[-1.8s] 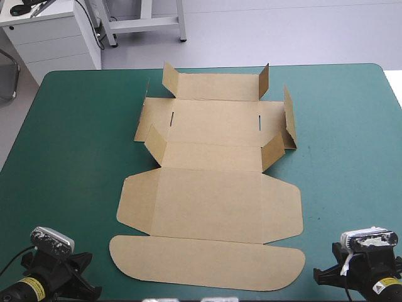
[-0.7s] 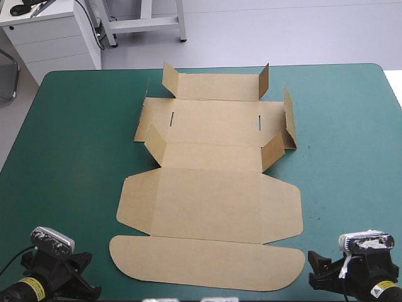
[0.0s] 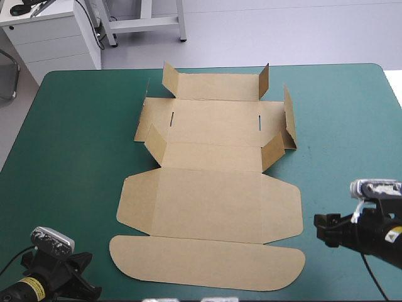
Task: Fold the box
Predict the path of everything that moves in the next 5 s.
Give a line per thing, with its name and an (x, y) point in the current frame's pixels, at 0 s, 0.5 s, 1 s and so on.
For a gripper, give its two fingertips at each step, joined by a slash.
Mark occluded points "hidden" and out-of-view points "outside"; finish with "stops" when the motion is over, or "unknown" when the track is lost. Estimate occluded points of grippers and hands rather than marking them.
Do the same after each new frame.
brown cardboard box: (212, 182) (212, 182) (212, 182) (212, 182) (212, 182) (216, 179) (227, 170) (215, 156) (208, 161) (210, 180) (210, 193)
right gripper: (318, 232)/(315, 218) (309, 177)/(305, 171) (306, 160)/(290, 154) (296, 151)/(273, 144) (281, 150)/(263, 146) (276, 142)/(269, 143) (278, 131)/(274, 132) (257, 113)/(254, 112) (224, 104)/(223, 105) (209, 114)/(209, 117) (207, 119)/(205, 126)

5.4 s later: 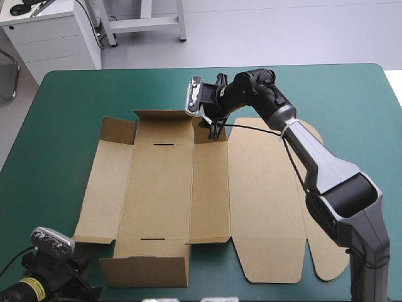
left gripper: (90, 255)/(100, 289) (90, 255)/(100, 289) (90, 255)/(100, 289) (90, 255)/(100, 289) (92, 224)/(105, 255) (94, 192)/(110, 220) (102, 171)/(117, 192) (91, 159)/(98, 171) (53, 147)/(48, 158) (49, 162)/(35, 173) (73, 183)/(52, 194)
right gripper: (208, 115)/(203, 126) (225, 96)/(220, 116) (279, 92)/(268, 100) (297, 105)/(285, 111) (311, 169)/(310, 159) (326, 233)/(335, 207) (335, 272)/(351, 236) stops

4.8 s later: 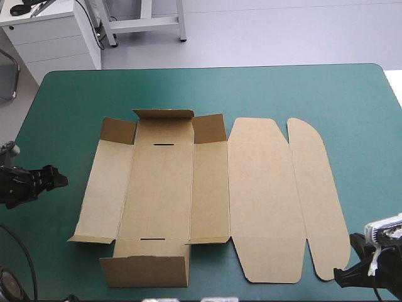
brown cardboard box: (209, 199) (209, 199) (209, 199) (209, 199) (210, 199) (210, 195) (206, 186) (209, 178) (216, 186) (222, 194) (220, 203)
left gripper: (67, 181)/(48, 188) (81, 186)/(56, 200) (96, 191)/(72, 202) (109, 199)/(87, 206) (116, 203)/(101, 207) (112, 196)/(107, 198) (108, 167)/(104, 172) (127, 134)/(126, 140) (144, 136)/(144, 142) (161, 137)/(161, 143) (170, 144)/(170, 149)

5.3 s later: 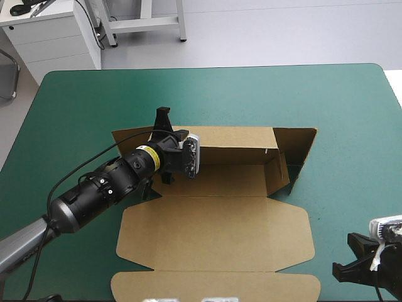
right gripper: (334, 267)/(349, 235) (331, 234)/(341, 208) (328, 201)/(334, 181) (322, 166)/(324, 150) (306, 124)/(305, 106) (287, 109)/(288, 91) (280, 112)/(283, 96) (284, 124)/(284, 110) (286, 142)/(283, 130) (283, 157)/(282, 143) (277, 170)/(272, 163)

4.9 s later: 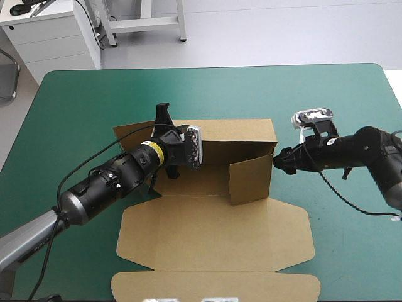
brown cardboard box: (212, 207) (213, 207) (212, 207) (212, 206) (213, 206) (235, 204) (239, 203) (239, 203) (239, 203) stops
left gripper: (174, 143)/(174, 148) (174, 144)/(174, 149) (175, 144)/(175, 149) (176, 141)/(177, 147) (179, 135)/(181, 158) (214, 133)/(216, 175) (204, 146)/(206, 190) (177, 127)/(188, 186) (150, 111)/(139, 138) (88, 120)/(94, 136) (62, 130)/(77, 142)
right gripper: (278, 167)/(274, 160) (272, 180)/(263, 172) (261, 174)/(250, 166) (276, 155)/(263, 150) (276, 151)/(268, 149) (294, 139)/(288, 139) (298, 137)/(293, 137) stops

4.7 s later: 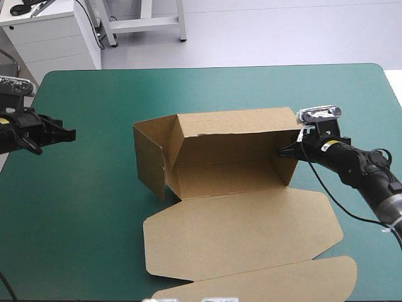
brown cardboard box: (239, 203) (244, 206) (243, 208) (242, 203) (239, 197) (236, 192) (233, 187) (233, 187) (232, 187) (234, 187) (236, 185)
left gripper: (62, 123)/(75, 135) (62, 135)/(78, 148) (62, 137)/(78, 150) (62, 137)/(78, 150) (62, 137)/(78, 150) (62, 137)/(78, 150) (63, 137)/(79, 151) (71, 140)/(87, 155) (79, 142)/(95, 159) (82, 143)/(98, 160) (83, 142)/(99, 160)
right gripper: (298, 138)/(293, 138) (300, 140)/(294, 141) (296, 143)/(290, 144) (289, 130)/(283, 131) (285, 121)/(277, 121) (281, 113)/(270, 112) (277, 106)/(263, 105) (273, 115)/(263, 115) (270, 123)/(263, 125) (270, 125)/(264, 127) (272, 123)/(267, 125)

